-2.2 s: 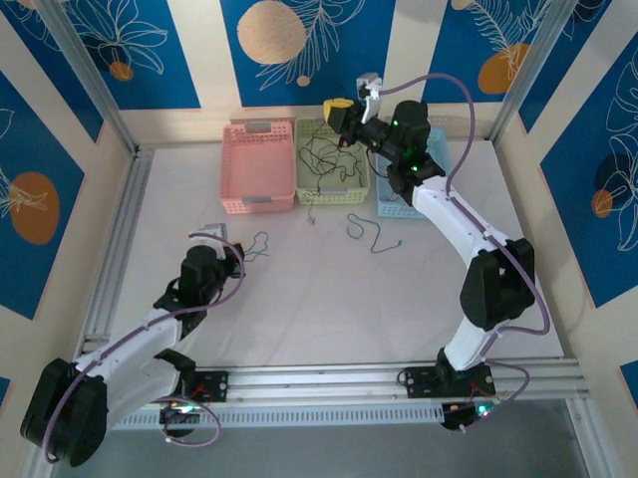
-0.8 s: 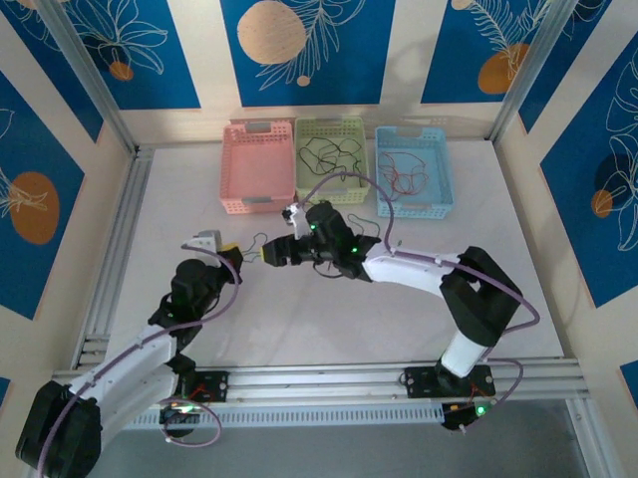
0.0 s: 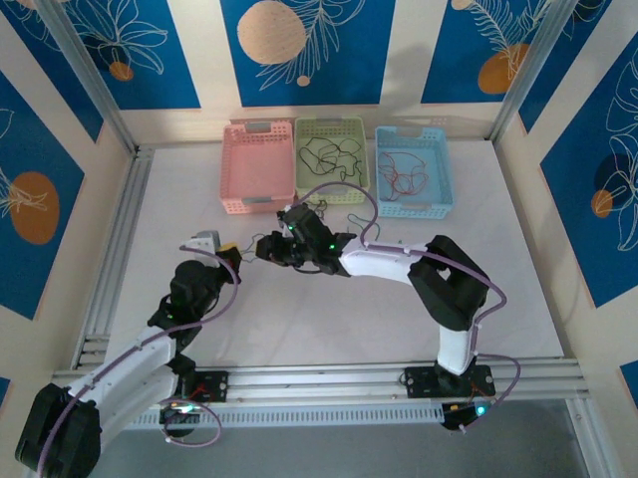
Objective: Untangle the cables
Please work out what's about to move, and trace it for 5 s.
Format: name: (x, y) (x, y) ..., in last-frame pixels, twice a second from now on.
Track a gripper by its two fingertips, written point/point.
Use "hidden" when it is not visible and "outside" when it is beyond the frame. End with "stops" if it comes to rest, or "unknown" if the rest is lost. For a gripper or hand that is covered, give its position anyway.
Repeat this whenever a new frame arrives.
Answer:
short green cable: (255, 248) (254, 250) (254, 249) (259, 250) (264, 251) (269, 252) (265, 204) (261, 156) (268, 160) (257, 163) (256, 164)
robot's left gripper: (234, 244)/(235, 244) (234, 244)/(234, 244) (234, 244)/(234, 244) (234, 244)/(234, 244) (234, 244)/(234, 244) (230, 244)/(231, 244) (224, 244)/(224, 244) (221, 164)/(222, 163) (227, 160)/(242, 154) (213, 185)/(240, 177) (224, 238)/(246, 233)
robot's right gripper: (256, 251)/(261, 253) (262, 258)/(276, 263) (255, 252)/(269, 257) (247, 254)/(258, 258) (260, 261)/(261, 261) (303, 270)/(304, 270) (316, 257)/(329, 255) (355, 246)/(366, 249) (361, 240)/(370, 244) (363, 240)/(373, 245) (398, 238)/(414, 249)

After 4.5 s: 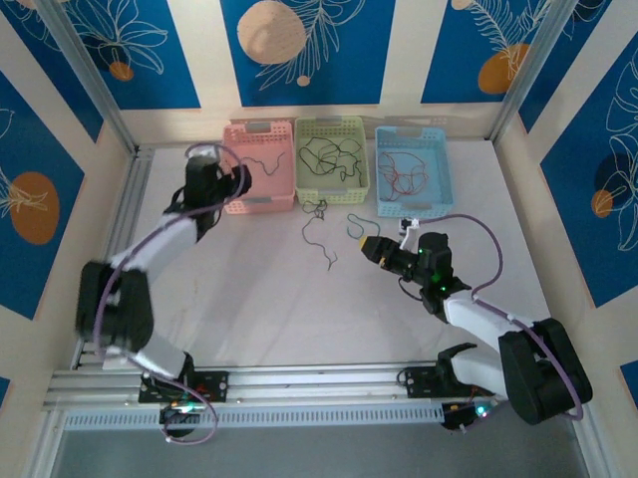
long green cable: (369, 233) (369, 233) (369, 233) (348, 216) (319, 194) (268, 163) (251, 155) (254, 171) (255, 176) stops
robot's left gripper: (215, 179)/(242, 171) (223, 240)/(246, 234) (226, 234)/(248, 229) (226, 234)/(248, 229) (219, 237)/(242, 231) (215, 237)/(238, 231) stops
robot's right gripper: (362, 240)/(371, 244) (398, 236)/(414, 247) (390, 232)/(400, 237) (399, 220)/(400, 221) (359, 189)/(361, 190) (299, 147)/(301, 147) (283, 147)/(284, 147) (273, 146)/(286, 152) (297, 170)/(313, 172) (321, 244)/(338, 240) (324, 259)/(337, 254)

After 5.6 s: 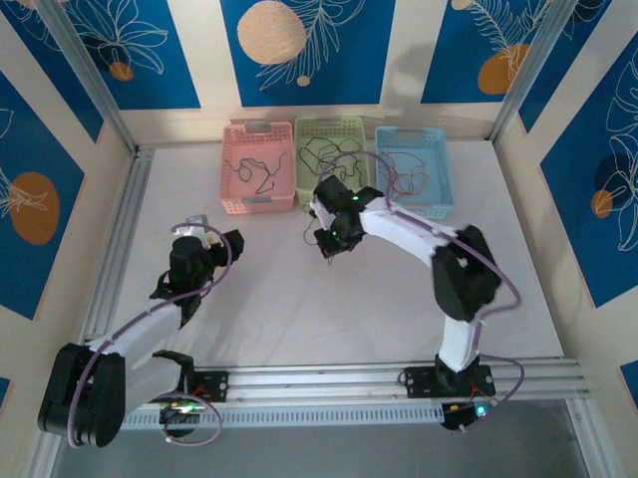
thin black cable: (317, 229) (328, 233) (344, 250) (356, 264) (360, 268) (360, 265) (352, 259) (337, 251) (331, 246) (331, 244) (333, 195)
robot's left gripper: (213, 238)/(236, 231) (253, 231)/(273, 232) (266, 221)/(289, 228) (309, 222)/(329, 235) (323, 232)/(340, 247) (332, 242)/(333, 243) (270, 228)/(271, 228) (221, 231)/(221, 231) (221, 232)/(222, 232) (237, 228)/(238, 228) (293, 177)/(294, 177)
robot's right gripper: (327, 251)/(327, 251) (334, 211)/(334, 211) (364, 191)/(364, 191) (412, 240)/(412, 240) (414, 239)/(414, 239) (413, 239)/(414, 239) (433, 240)/(433, 240) (456, 243)/(456, 243) (457, 242)/(457, 243) (451, 239)/(451, 239) (401, 174)/(401, 174)

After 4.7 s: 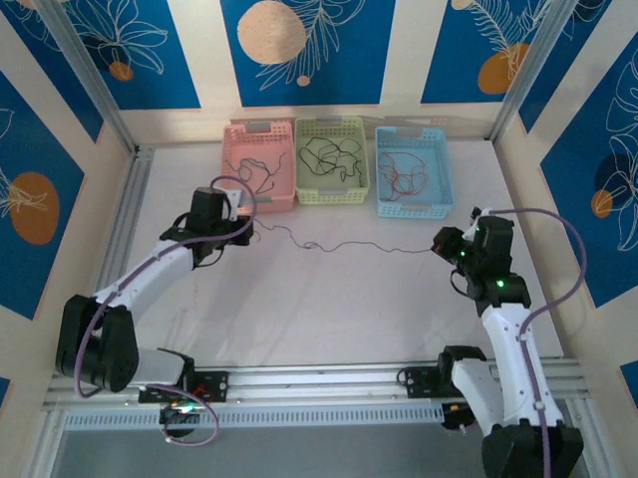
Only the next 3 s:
thin black cable: (331, 243) (335, 163) stops
robot's left gripper: (251, 226)/(252, 226) (309, 136)/(310, 136) (309, 168)/(330, 169) (240, 198)/(273, 205) (193, 232)/(226, 237) (192, 226)/(226, 230) (194, 226)/(227, 230)
robot's right gripper: (440, 233)/(440, 233) (385, 128)/(385, 128) (340, 137)/(353, 142) (373, 190)/(393, 191) (413, 229)/(435, 229) (409, 224)/(440, 226) (408, 223)/(440, 225)

